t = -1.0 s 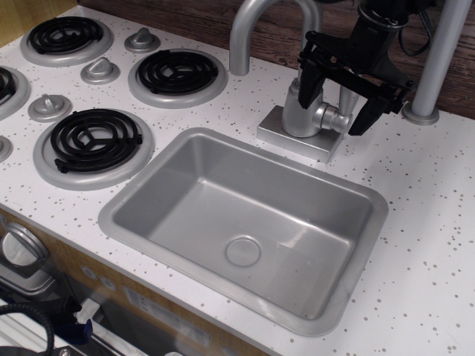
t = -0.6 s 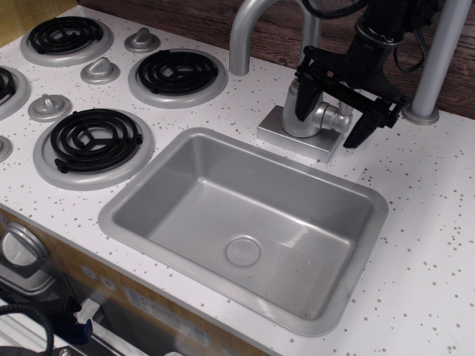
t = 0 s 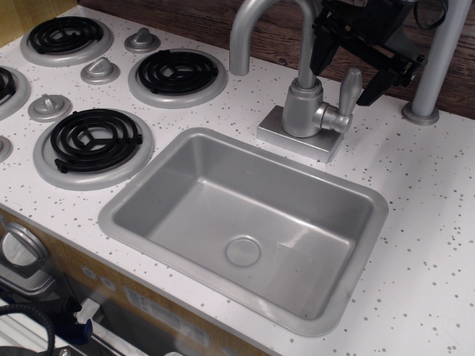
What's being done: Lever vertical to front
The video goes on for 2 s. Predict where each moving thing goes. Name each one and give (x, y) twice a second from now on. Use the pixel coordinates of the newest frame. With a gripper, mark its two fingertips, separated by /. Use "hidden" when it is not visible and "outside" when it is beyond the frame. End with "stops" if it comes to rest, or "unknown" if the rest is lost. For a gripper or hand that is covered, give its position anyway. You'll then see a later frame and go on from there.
silver faucet lever: (348, 99) (348, 99) (348, 100) (342, 113) (336, 127)
black robot gripper: (315, 74)/(361, 105) (328, 72)/(374, 100) (339, 76)/(368, 92) (334, 99)/(355, 110) (329, 123)/(342, 128)

